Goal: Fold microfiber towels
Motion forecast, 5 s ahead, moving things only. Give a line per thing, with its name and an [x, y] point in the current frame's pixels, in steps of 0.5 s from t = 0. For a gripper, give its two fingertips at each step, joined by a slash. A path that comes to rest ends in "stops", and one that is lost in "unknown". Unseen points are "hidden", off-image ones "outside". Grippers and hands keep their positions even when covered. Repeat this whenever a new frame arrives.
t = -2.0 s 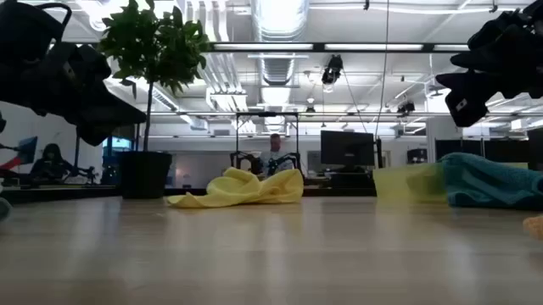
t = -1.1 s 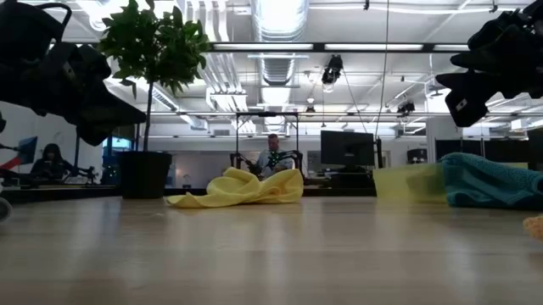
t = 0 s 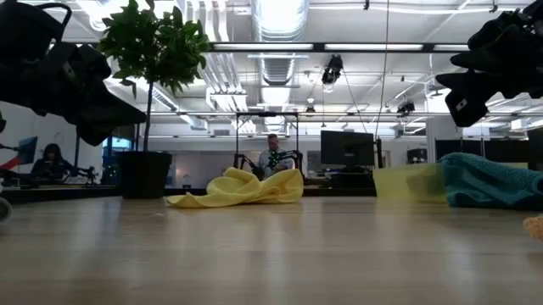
robot's left gripper: [142, 121]/[142, 121] [142, 121]/[142, 121] [142, 121]/[142, 121] [146, 112]/[146, 112] [143, 10]/[143, 10] outside outside outside outside outside outside
robot's right gripper: [449, 65]/[437, 80] [449, 65]/[437, 80] [448, 61]/[436, 77] [425, 29]/[420, 44] [432, 24]/[427, 39] outside outside outside [380, 60]/[387, 62] [397, 96]/[399, 97] [417, 121]/[417, 123]

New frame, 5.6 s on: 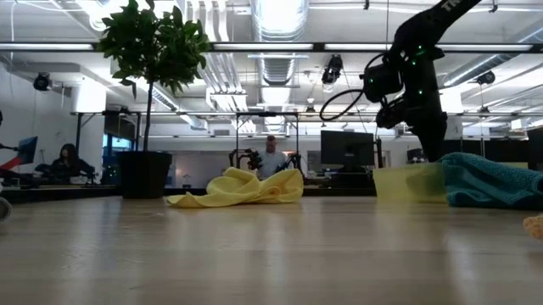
teal microfiber towel: [484, 180] [484, 180] [484, 180] [484, 180] [480, 166] [426, 125] [377, 69] [288, 55] [270, 52] [292, 55] [297, 52]
robot's right gripper: [433, 165]/[434, 165] [416, 167]/[419, 167] [424, 181]/[424, 181] [425, 174]/[425, 174] [418, 101]/[418, 101] [392, 25]/[392, 25] outside outside outside outside outside

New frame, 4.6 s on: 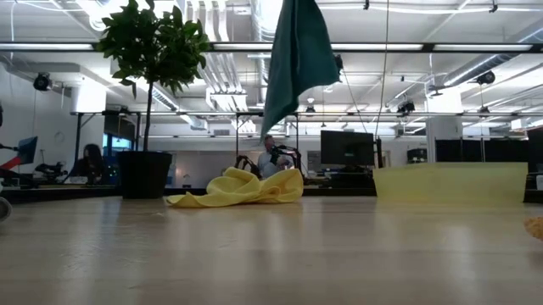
teal microfiber towel: [297, 55] [297, 52] [296, 48] [303, 47] [301, 48] [298, 49] [298, 54] [299, 68] [290, 71] [280, 75] [277, 93]
robot's left gripper: outside outside [291, 21]/[301, 17] [298, 40]/[307, 35] [296, 46]/[306, 42] [297, 48]/[300, 47] [293, 43]/[293, 43] [249, 4]/[249, 4] outside outside outside
robot's right gripper: outside outside outside outside outside outside outside outside [325, 2]/[325, 2] [326, 2]/[326, 2] outside

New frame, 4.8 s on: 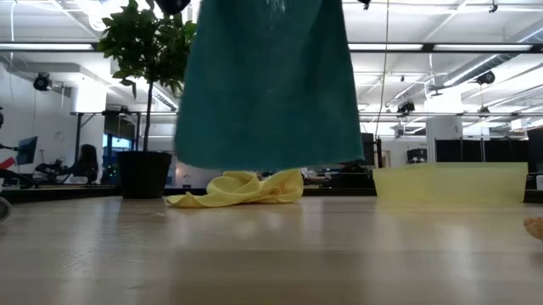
teal microfiber towel: [270, 86] [287, 103] [284, 102] [272, 133] [271, 115] [271, 152] [271, 182] [271, 208] [271, 217] [271, 232] [271, 232]
robot's left gripper: outside outside outside outside outside outside [127, 43]/[127, 43] [163, 105]/[163, 105] [177, 138]/[177, 138] [167, 186]/[167, 186] [173, 184]/[173, 184]
robot's right gripper: outside outside outside outside outside outside [420, 69]/[420, 69] [391, 118]/[391, 118] [380, 154]/[380, 154] [382, 204]/[382, 204] [373, 199]/[374, 199]

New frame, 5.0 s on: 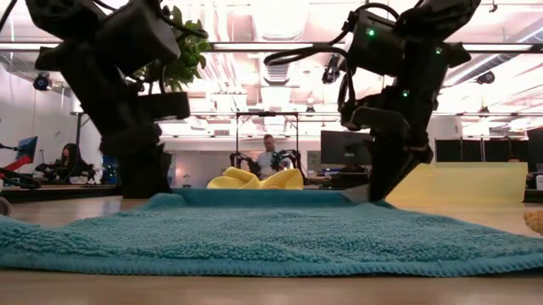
teal microfiber towel: [271, 232] [271, 234] [271, 234] [271, 234] [271, 234] [271, 234] [272, 234] [272, 233] [273, 233] [279, 230] [287, 226]
robot's left gripper: [173, 184]/[173, 184] [183, 149]/[186, 150] [219, 162]/[219, 162] [223, 170]/[223, 170] [209, 111]/[209, 111] [144, 83]/[144, 83] [151, 139]/[151, 139] [202, 170]/[202, 170] [215, 174]/[215, 174] [215, 181]/[215, 181] [218, 183]/[218, 183]
robot's right gripper: [373, 199]/[374, 199] [355, 160]/[362, 164] [358, 91]/[362, 100] [362, 78]/[364, 84] [522, 41]/[515, 57] outside [461, 146]/[462, 154] [362, 186]/[366, 189] [372, 204]/[376, 205] [370, 204]/[375, 205] [374, 202]/[378, 203]

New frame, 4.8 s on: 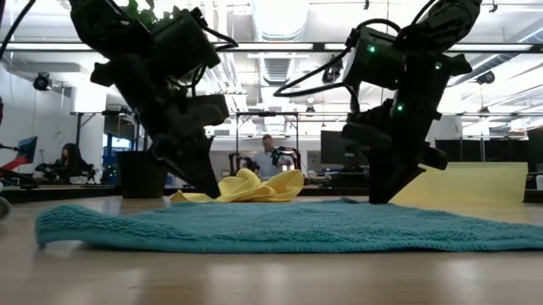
teal microfiber towel: [287, 226] [288, 225] [288, 225] [288, 225] [288, 225] [288, 225] [287, 226] [278, 228] [276, 230] [275, 230] [273, 221]
robot's left gripper: [218, 183]/[218, 183] [222, 169]/[222, 169] [182, 109]/[182, 109] [124, 120]/[124, 120] [104, 96]/[104, 96] [80, 91]/[80, 91] [63, 95]/[41, 89] [74, 146]/[13, 149] [45, 200]/outside [22, 234]/outside [17, 205]/[16, 205]
robot's right gripper: [374, 204]/[379, 204] [358, 173]/[363, 175] [425, 68]/[420, 75] outside outside/[515, 201] outside outside outside outside outside outside

